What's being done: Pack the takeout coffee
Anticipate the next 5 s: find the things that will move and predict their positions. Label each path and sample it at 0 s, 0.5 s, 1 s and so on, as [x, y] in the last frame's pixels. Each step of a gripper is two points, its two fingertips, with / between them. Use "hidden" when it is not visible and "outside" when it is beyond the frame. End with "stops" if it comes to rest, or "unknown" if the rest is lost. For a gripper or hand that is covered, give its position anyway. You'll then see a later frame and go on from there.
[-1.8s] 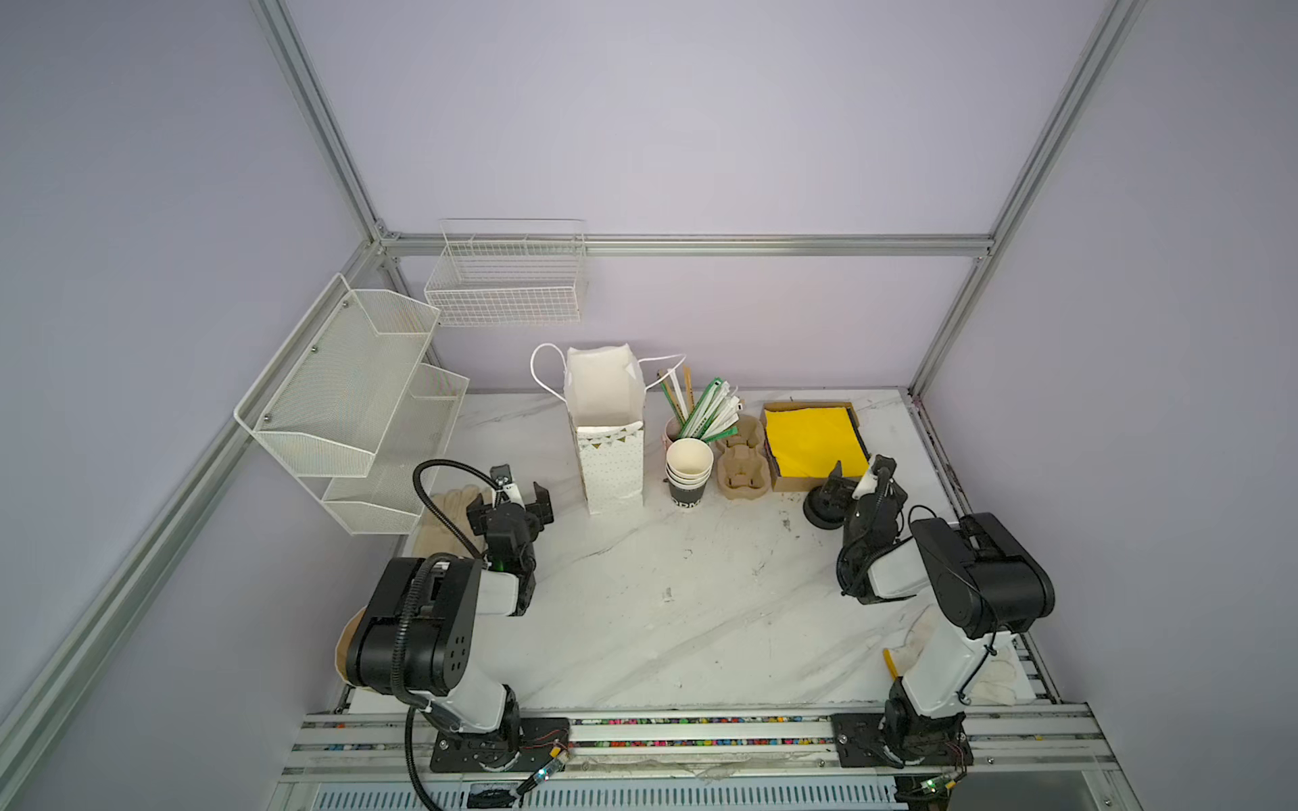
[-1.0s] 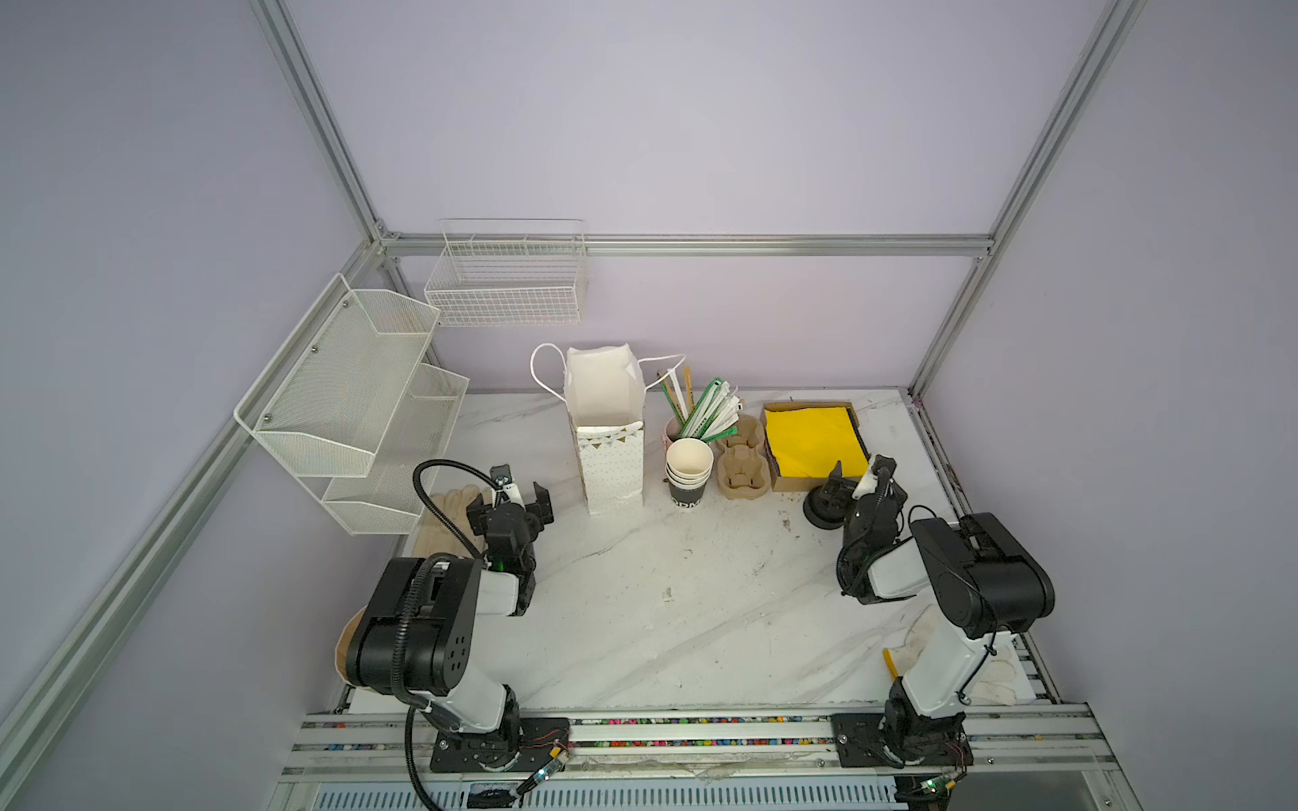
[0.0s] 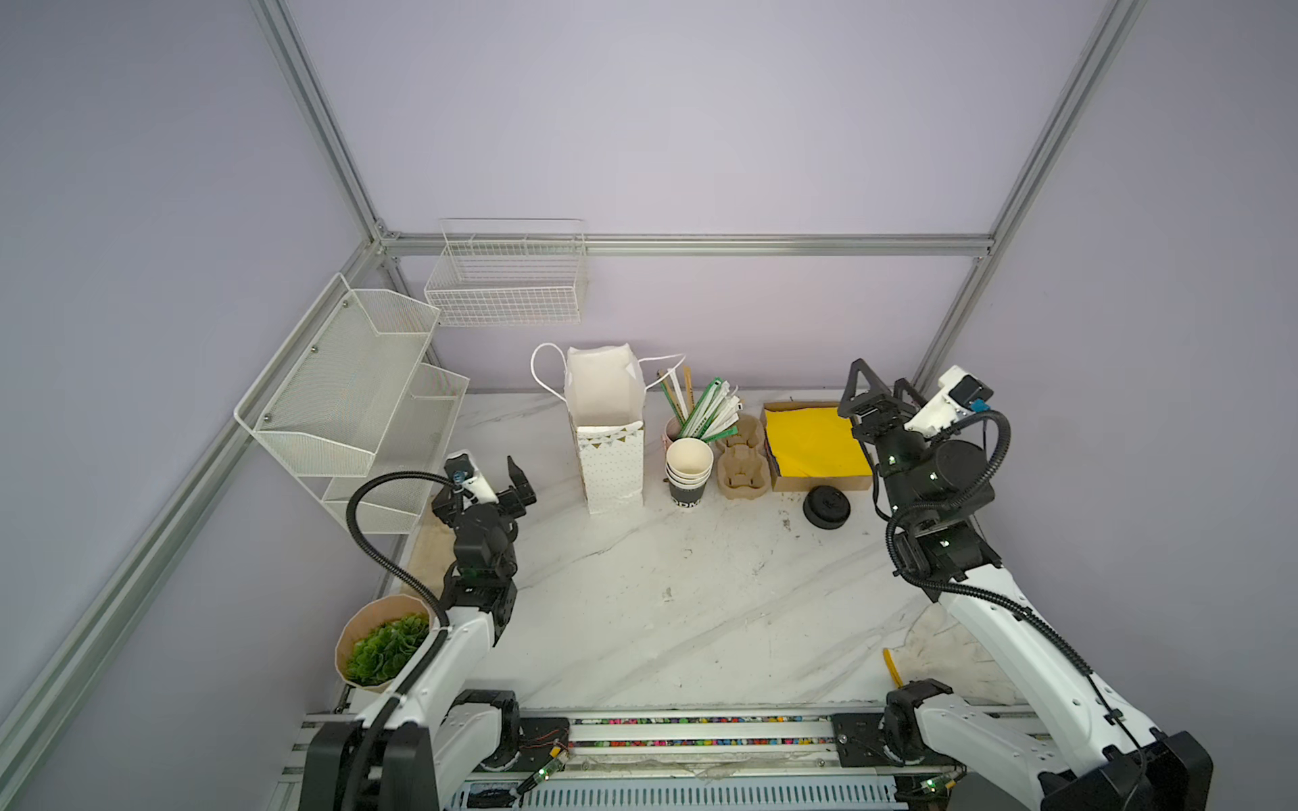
robot's left gripper: [454, 479]/[509, 460] [469, 488]/[515, 458] [499, 494]/[547, 468] [514, 502]/[560, 477] [518, 502]/[564, 478] [521, 503]/[567, 479] [557, 520]/[602, 500] [606, 526]/[647, 504] [627, 520]/[664, 496] [636, 509]/[670, 483] [638, 514]/[671, 488]
robot's right gripper: [856, 363]/[895, 381] [717, 402]/[754, 409] [695, 444]/[720, 447] [695, 441]/[713, 443] [700, 448]/[711, 449] [704, 449]/[706, 449] [706, 455]/[709, 455] stops

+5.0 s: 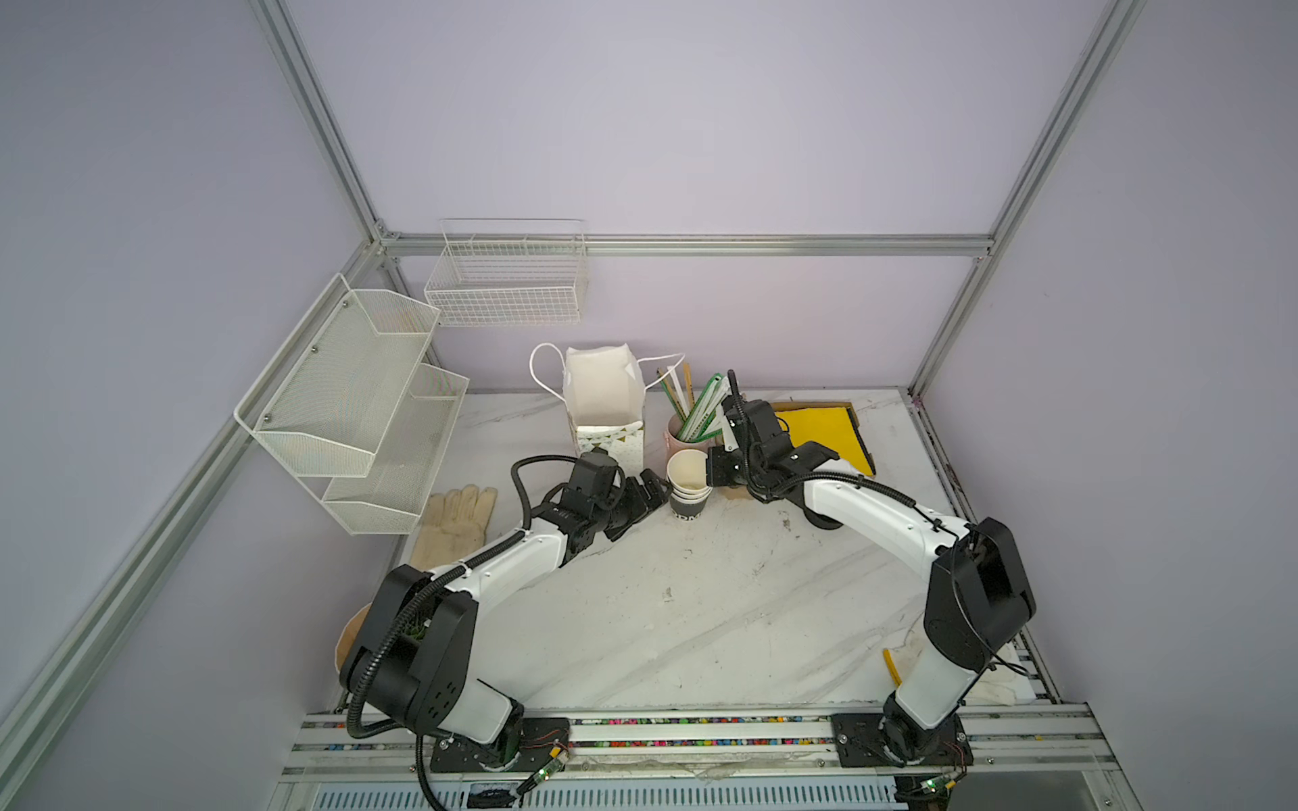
robot's left gripper: [638, 514]/[671, 488] [639, 516]/[672, 490] [639, 517]/[671, 491] [639, 518]/[669, 494] [638, 525]/[669, 503] [630, 513]/[664, 490] [647, 489]/[675, 475] [662, 484]/[679, 479] stops

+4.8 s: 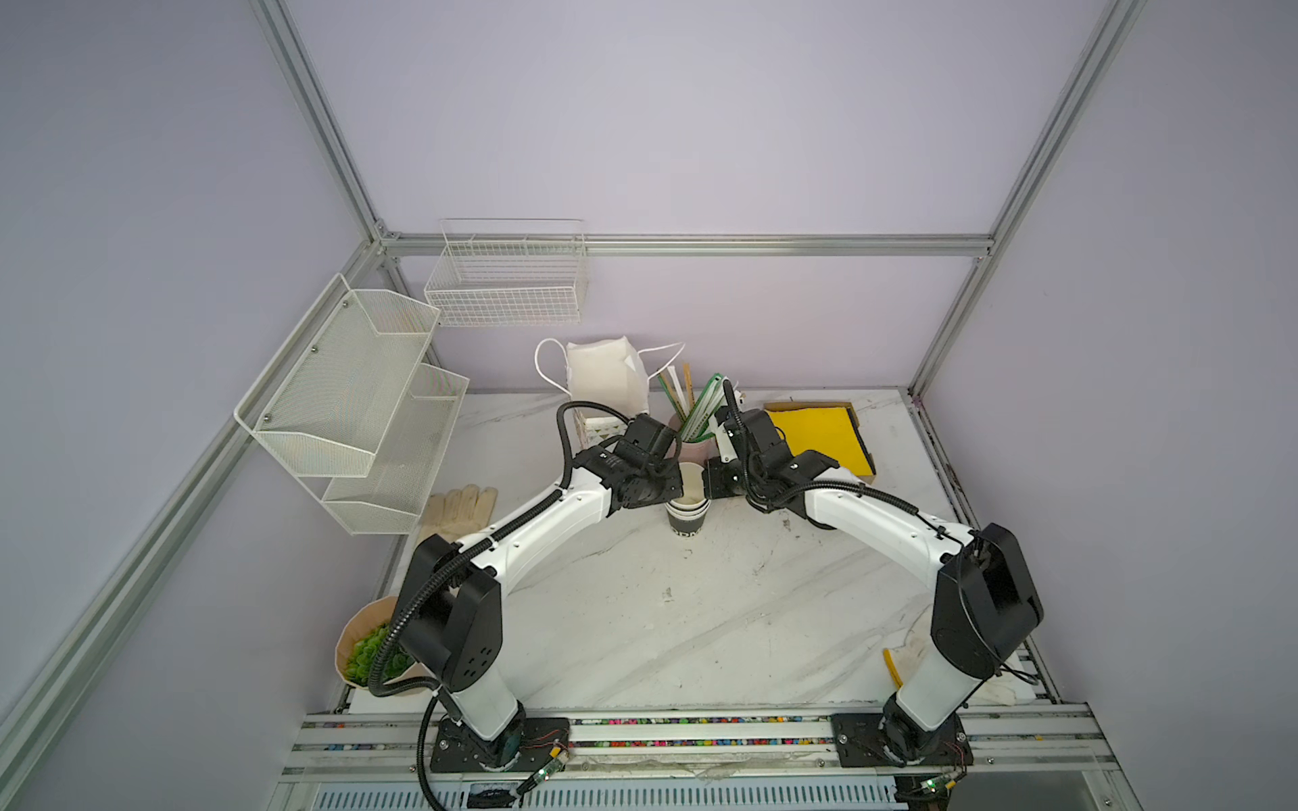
paper coffee cup: [688, 489] [686, 480] [685, 471] [684, 461] [684, 446] [720, 466] [739, 537] [743, 549] stops
stack of paper cups: [688, 503] [686, 494] [685, 485] [684, 478] stops
robot's left gripper: [668, 487]/[669, 486] [669, 474]/[670, 474] [661, 439]/[693, 434] [615, 401]/[666, 394] [584, 437]/[643, 433] [573, 442]/[634, 441] [582, 451]/[641, 452] [586, 454]/[644, 456] stops
robot's right gripper: [702, 477]/[704, 477] [702, 468]/[705, 468] [700, 461]/[702, 461] [703, 443]/[705, 443] [705, 429]/[708, 429] [744, 451]/[746, 451] [762, 531]/[764, 531] [760, 529]/[771, 530] [795, 481]/[836, 495] [812, 485]/[855, 506] [815, 485]/[855, 506]

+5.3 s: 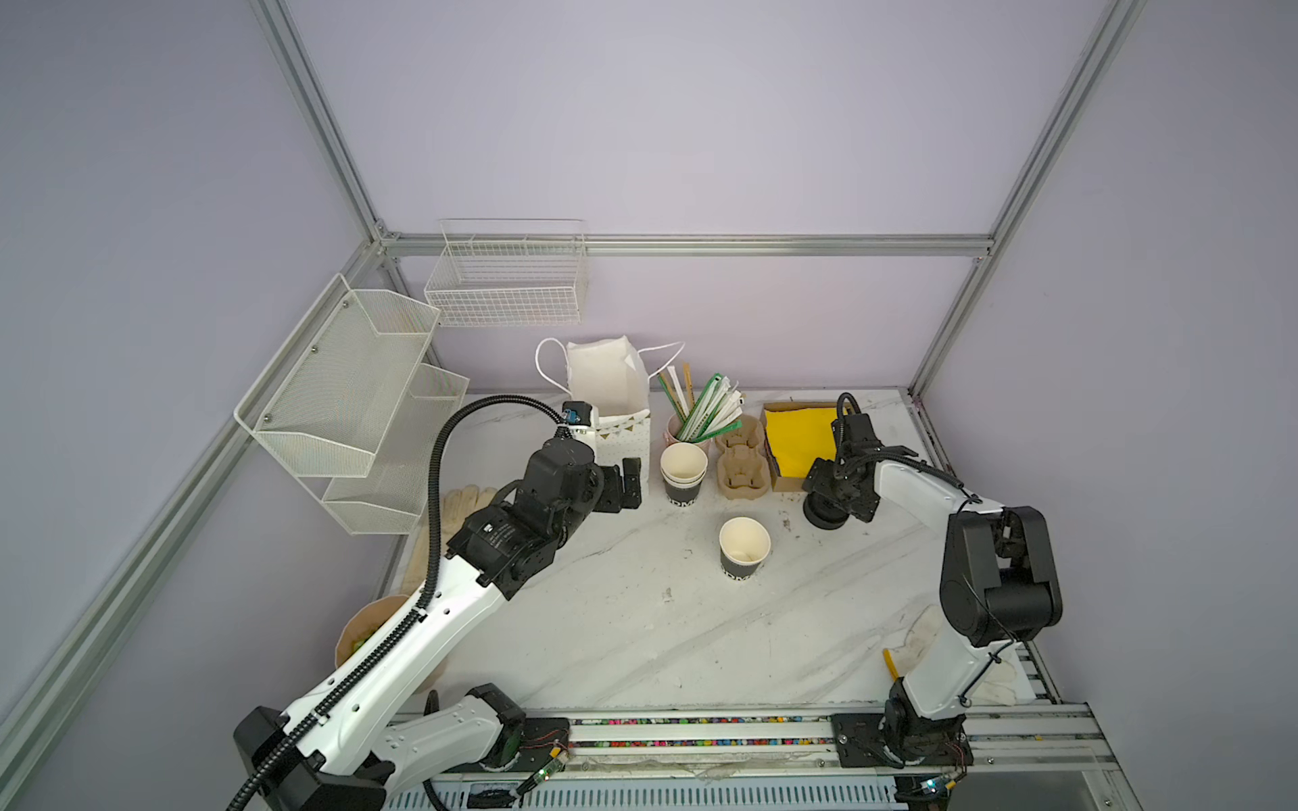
robot's left gripper: [580, 459]/[639, 462] [580, 459]/[638, 462] [581, 460]/[639, 463] [582, 460]/[640, 463] [583, 461]/[640, 464] [596, 467]/[652, 472] [638, 479]/[688, 478] [741, 438]/[789, 429] [791, 458]/[835, 443] [808, 471]/[848, 450] [815, 470]/[853, 448]

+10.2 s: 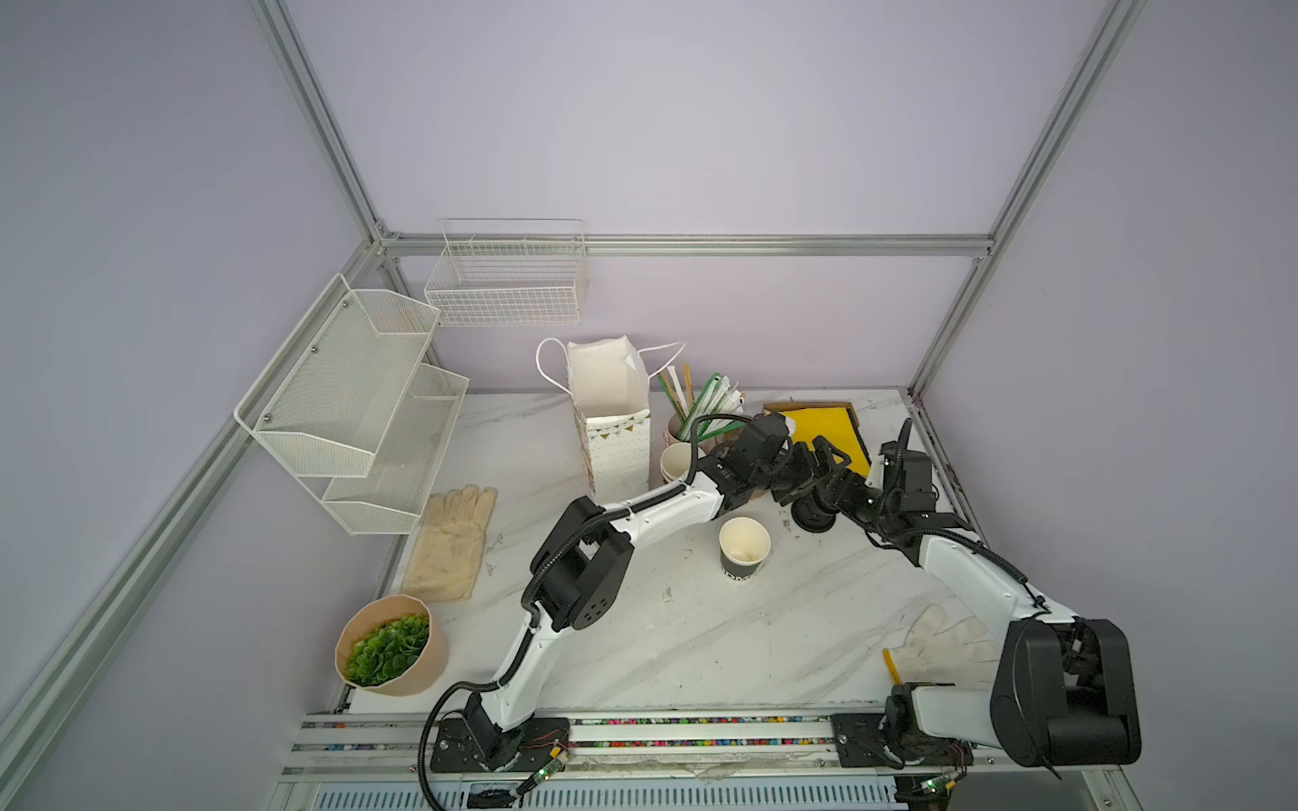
black cup lid: [836, 491] [838, 489] [835, 487] [794, 491] [748, 508] [743, 531] stops
robot's left gripper: [815, 483]/[850, 458] [810, 489]/[845, 464] [797, 487]/[832, 463] [712, 387]/[759, 371] [619, 420]/[678, 418] [560, 470]/[622, 474] stops
robot's right gripper: [819, 481]/[844, 499] [820, 482]/[845, 500] [821, 480]/[846, 498] [777, 477]/[805, 488] [733, 518]/[768, 518] [731, 540]/[768, 535] stops

